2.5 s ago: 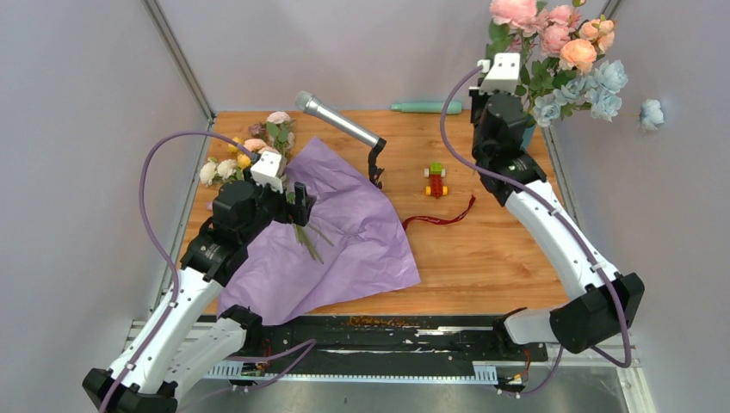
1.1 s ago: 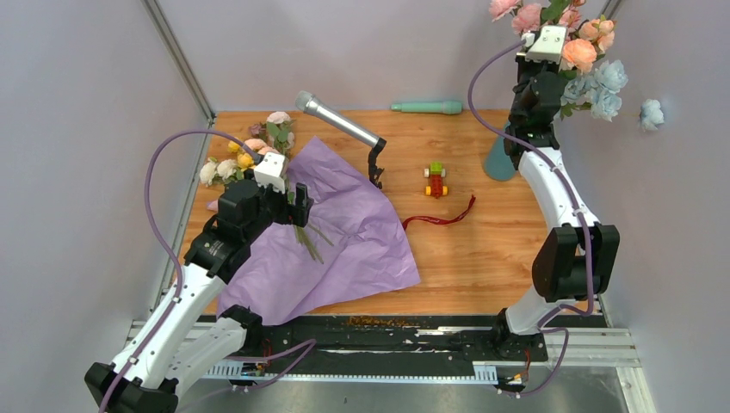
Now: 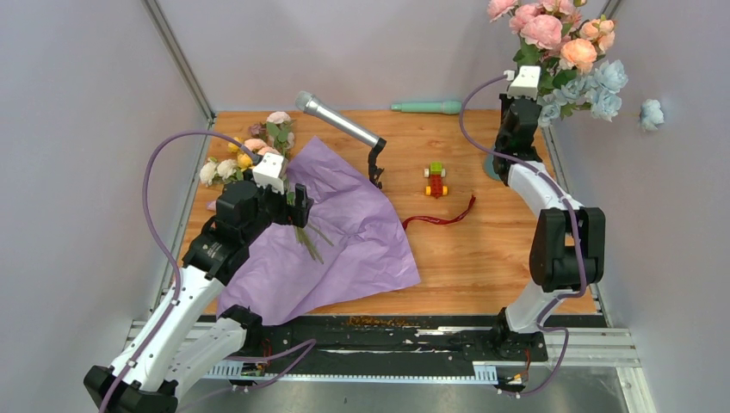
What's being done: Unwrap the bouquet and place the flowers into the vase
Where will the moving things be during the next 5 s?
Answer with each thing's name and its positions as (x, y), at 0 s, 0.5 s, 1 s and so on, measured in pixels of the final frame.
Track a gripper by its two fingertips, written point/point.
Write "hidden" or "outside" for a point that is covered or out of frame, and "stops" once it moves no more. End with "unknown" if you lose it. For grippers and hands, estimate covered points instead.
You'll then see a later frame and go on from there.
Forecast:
pale blush rose stem: (282, 157) (282, 157) (282, 157) (282, 157) (282, 157) (282, 157) (282, 157) (282, 157) (287, 156) (284, 136) (266, 95)
robot's left gripper: (280, 189)/(312, 199) (280, 189)/(312, 199) (280, 189)/(312, 200) (278, 190)/(310, 200) (260, 191)/(295, 196) (263, 204)/(291, 201) (285, 223)/(300, 222) (292, 235)/(300, 234) (295, 232)/(295, 232) (283, 217)/(283, 217) (278, 206)/(278, 206)
robot's right gripper: (525, 96)/(527, 96) (520, 103)/(528, 103) (513, 107)/(533, 109) (509, 117)/(538, 123) (502, 148)/(530, 156) (497, 171)/(523, 178) (493, 179)/(519, 186) (492, 179)/(519, 186) stops

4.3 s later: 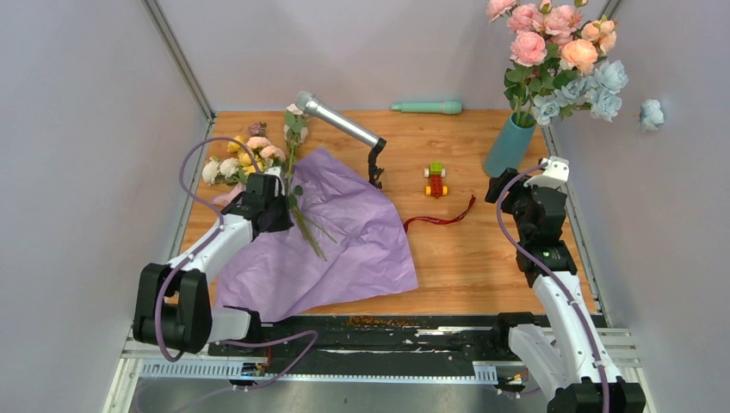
pale blush rose stem: (292, 155) (274, 114) (267, 75) (377, 97) (441, 123) (444, 135) (443, 147) (443, 151) (475, 117) (531, 77) (569, 57)
robot's left gripper: (290, 224)/(290, 224) (276, 211)/(276, 211) (285, 197)/(285, 197) (336, 210)/(336, 210) (372, 237)/(372, 237) (372, 250)/(372, 250) (370, 260)/(370, 260) (370, 259)/(370, 259) (353, 223)/(366, 250) (296, 181)/(324, 197) (266, 187)/(299, 194)
robot's right gripper: (492, 179)/(519, 186) (492, 179)/(519, 186) (468, 179)/(495, 179) (424, 180)/(442, 164) (408, 173)/(417, 151) (420, 159)/(427, 140) (422, 149)/(424, 143) (422, 150)/(422, 149) (432, 145)/(433, 143) (500, 93)/(503, 93) (552, 68)/(555, 68)

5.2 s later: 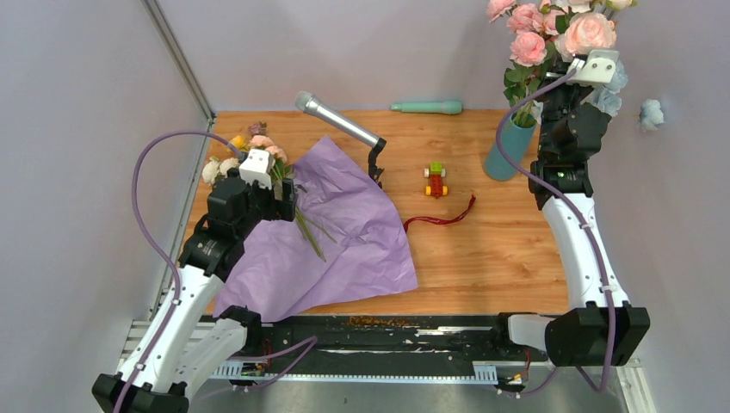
pale blush rose stem: (578, 52) (576, 47) (560, 50) (540, 55) (516, 67) (507, 75) (501, 80) stops
robot's left gripper: (262, 187)/(296, 194) (260, 188)/(294, 194) (260, 188)/(294, 195) (260, 188)/(294, 195) (261, 188)/(295, 195) (261, 188)/(295, 195) (261, 189)/(295, 195) (261, 189)/(295, 195) (262, 189)/(296, 196) (265, 191)/(298, 198) (276, 216)/(305, 211)
robot's right gripper: (559, 52)/(562, 53) (563, 38)/(566, 39) (551, 42)/(555, 42) (536, 51)/(540, 50) (517, 74)/(519, 73) (508, 85)/(511, 84) (501, 94)/(510, 91) (494, 100)/(513, 94) (491, 103)/(523, 96) (496, 124)/(529, 122) (476, 163)/(504, 164)

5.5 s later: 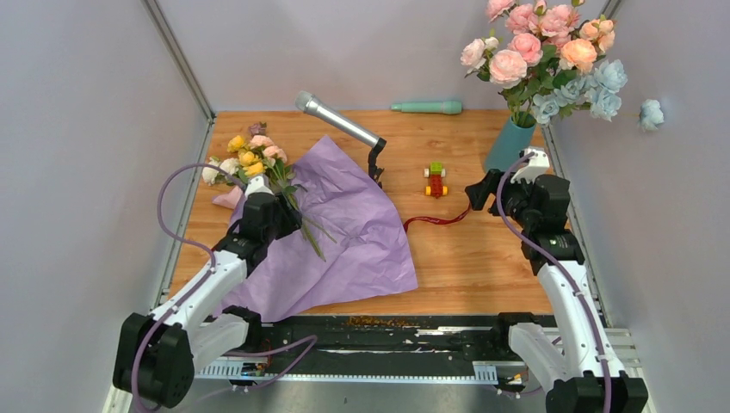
peach rose stem: (286, 188) (286, 188) (286, 188) (286, 188) (286, 188) (286, 188) (287, 188) (289, 186) (286, 179) (281, 171) (289, 181)
robot's left gripper: (286, 220)/(300, 214) (292, 222)/(299, 219) (295, 221)/(299, 219) (295, 215)/(299, 213) (296, 198)/(300, 196) (291, 199)/(296, 198) (290, 201)/(295, 199) (293, 200)/(293, 200) (290, 199)/(290, 199) (283, 189)/(283, 189) (286, 198)/(286, 198)
robot's right gripper: (467, 188)/(491, 189) (466, 190)/(490, 191) (466, 190)/(490, 191) (465, 191)/(489, 191) (465, 191)/(489, 191) (463, 192)/(487, 192) (462, 192)/(486, 193) (462, 192)/(486, 193) (462, 194)/(486, 195) (462, 195)/(485, 196) (448, 199)/(468, 197)

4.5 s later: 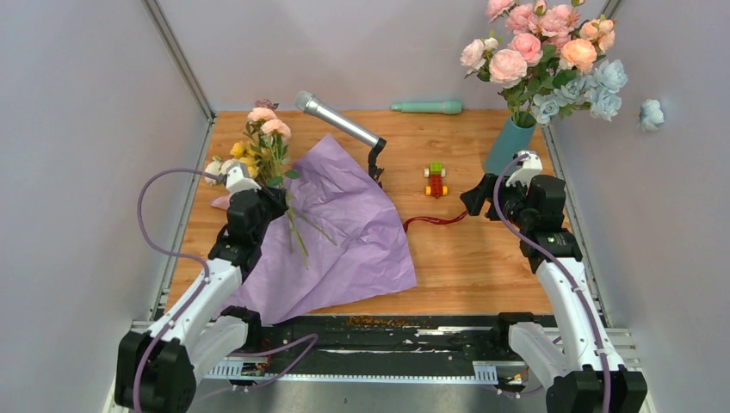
peach rose stem: (281, 171) (289, 181) (300, 196) (303, 210) (303, 211) (303, 212) (303, 210) (305, 208) (308, 204) (313, 203) (314, 203)
mauve flower stem: (281, 169) (290, 179) (302, 193) (303, 203) stops
robot's left gripper: (283, 189)/(283, 189) (285, 197)/(285, 197) (292, 210)/(292, 210) (292, 214)/(292, 214) (301, 245)/(309, 240) (313, 249)/(320, 244) (316, 243)/(317, 242) (313, 238)/(313, 238) (303, 224)/(303, 224) (302, 234)/(306, 231) (309, 256)/(320, 251)
robot's right gripper: (462, 195)/(485, 196) (448, 199)/(469, 197) (357, 233)/(373, 224) (310, 245)/(324, 236) (314, 252)/(328, 245) (323, 256)/(331, 251) (327, 260)/(334, 257) stops

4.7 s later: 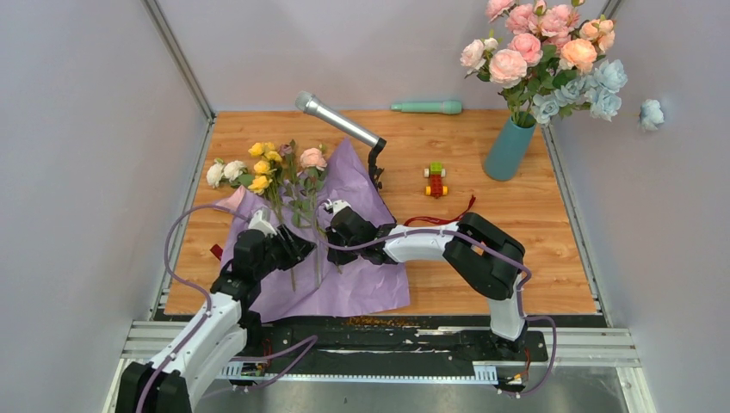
peach rose stem: (313, 203) (316, 203) (307, 186) (282, 145) (291, 127) (350, 144) (393, 159) (397, 153) (456, 125) (540, 87) (621, 51)
robot's left gripper: (305, 249)/(315, 244) (315, 260)/(321, 257) (322, 251)/(322, 251) (302, 223)/(302, 223) (313, 224)/(313, 224) (341, 245)/(341, 245) (354, 254)/(354, 254) (353, 247)/(356, 252) (309, 210)/(335, 218) (253, 204)/(287, 207) (252, 206)/(286, 209)
robot's right gripper: (331, 257)/(332, 256) (331, 257)/(332, 256) (331, 257)/(332, 256) (331, 256)/(333, 255) (331, 232)/(350, 221) (370, 179)/(384, 167) (369, 172)/(375, 164) (376, 167)/(377, 167) (448, 155)/(450, 155) (541, 123)/(543, 123) (587, 60)/(589, 60)

